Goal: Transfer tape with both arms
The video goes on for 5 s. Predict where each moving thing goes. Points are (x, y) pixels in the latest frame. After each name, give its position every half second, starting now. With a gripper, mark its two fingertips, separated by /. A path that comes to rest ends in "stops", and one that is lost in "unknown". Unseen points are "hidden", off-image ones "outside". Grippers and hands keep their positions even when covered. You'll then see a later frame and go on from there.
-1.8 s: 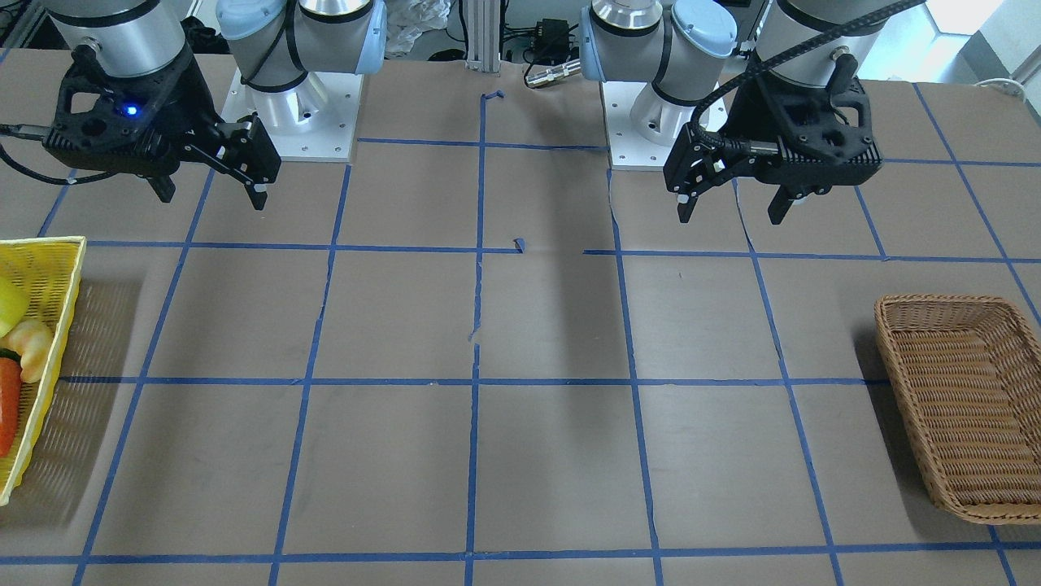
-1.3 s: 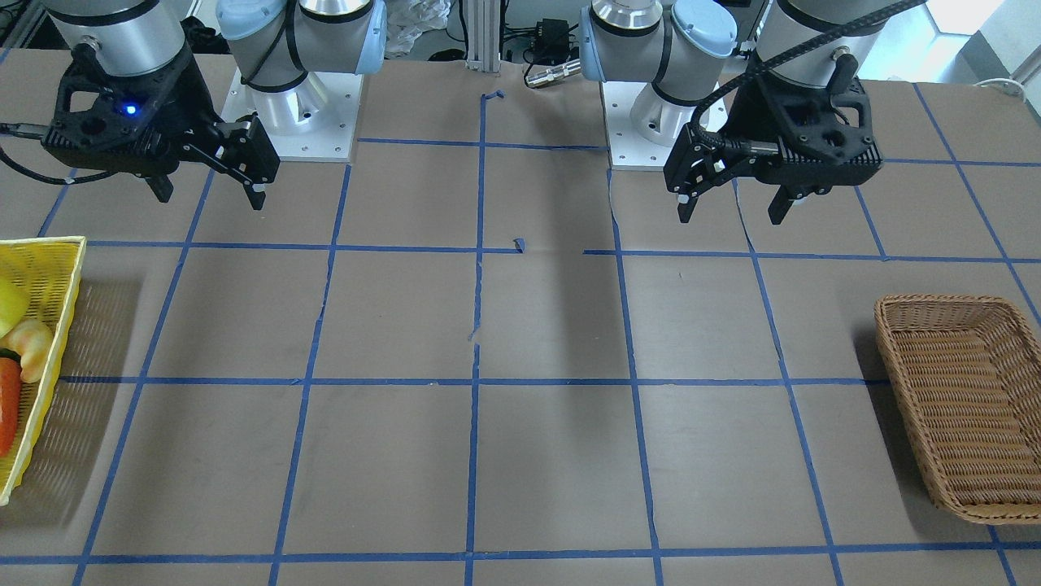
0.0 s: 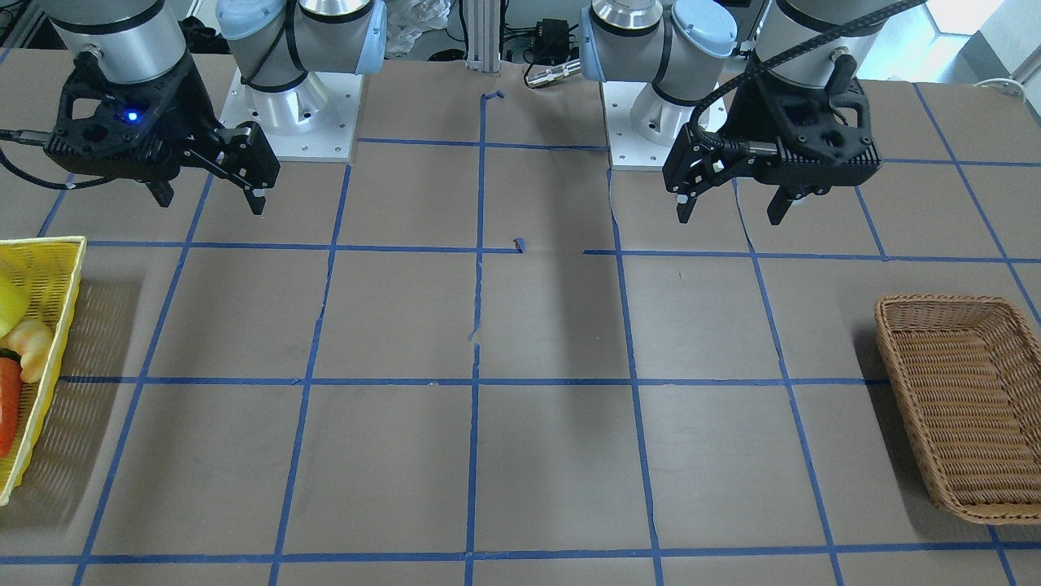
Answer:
yellow tape roll: (3, 303) (3, 303) (3, 303) (3, 303) (3, 303) (3, 303) (3, 303) (1, 297) (51, 310) (157, 345) (264, 380)
robot's right gripper: (258, 208)/(172, 201) (258, 209)/(173, 202) (222, 215)/(135, 210) (48, 229)/outside outside outside outside outside outside outside (242, 366)/(227, 359)

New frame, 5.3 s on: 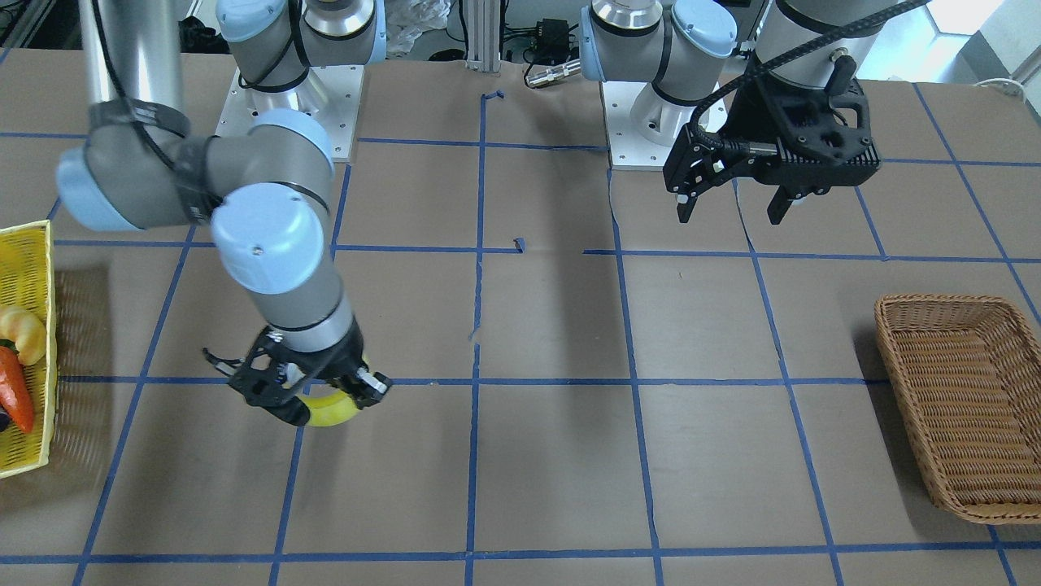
yellow tape roll: (327, 400) (418, 409) (472, 405) stops
robot's left gripper: (767, 219)/(685, 219) (768, 218)/(685, 218) (768, 218)/(685, 217) (768, 218)/(685, 218) (768, 222)/(685, 222) (767, 221)/(685, 221) (739, 248)/(658, 250) (640, 361)/(569, 361) (557, 423)/(493, 420) (537, 420)/(477, 414) (536, 415)/(477, 409)
robot's right gripper: (356, 400)/(343, 392) (467, 422)/(456, 413) (507, 419)/(495, 409) (508, 418)/(464, 390) (346, 380)/(274, 360) (192, 275)/(103, 270) (244, 224)/(155, 222) (274, 221)/(188, 218) (271, 218)/(185, 215) (271, 218)/(185, 215) (261, 218)/(174, 213)

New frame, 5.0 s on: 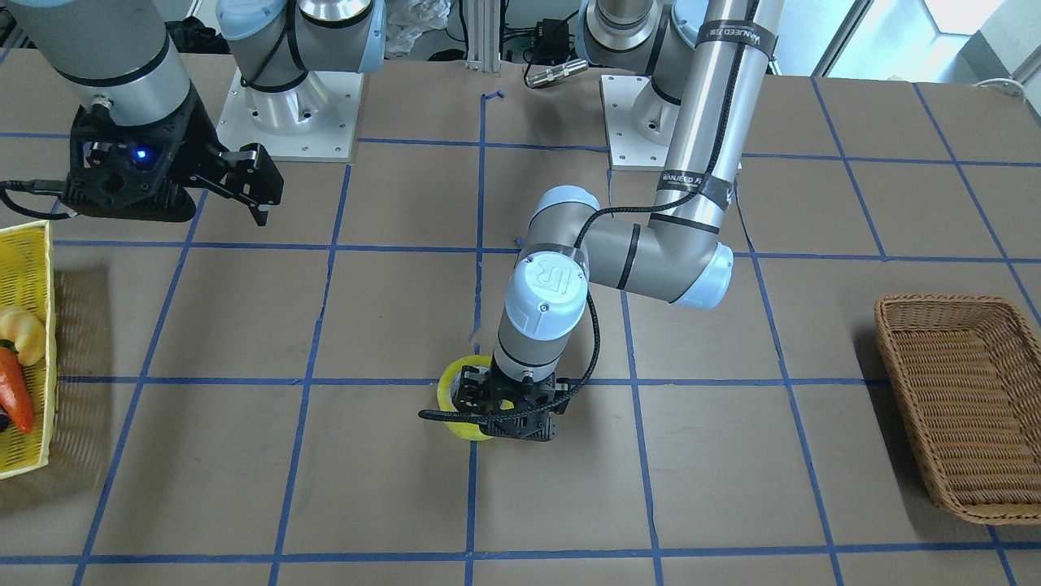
yellow tape roll: (477, 399) (478, 399) (552, 404) (710, 405) (906, 397) (984, 407) (972, 420) stops
robot's left gripper: (535, 415)/(477, 409) (521, 407)/(494, 404) (557, 407)/(543, 406) (786, 410)/(770, 409) (1006, 393)/(989, 390) (1038, 419)/(1023, 415) (1032, 430)/(995, 420) (1008, 413)/(937, 403) (832, 320)/(752, 319) (701, 229)/(623, 231) (755, 219)/(674, 224)

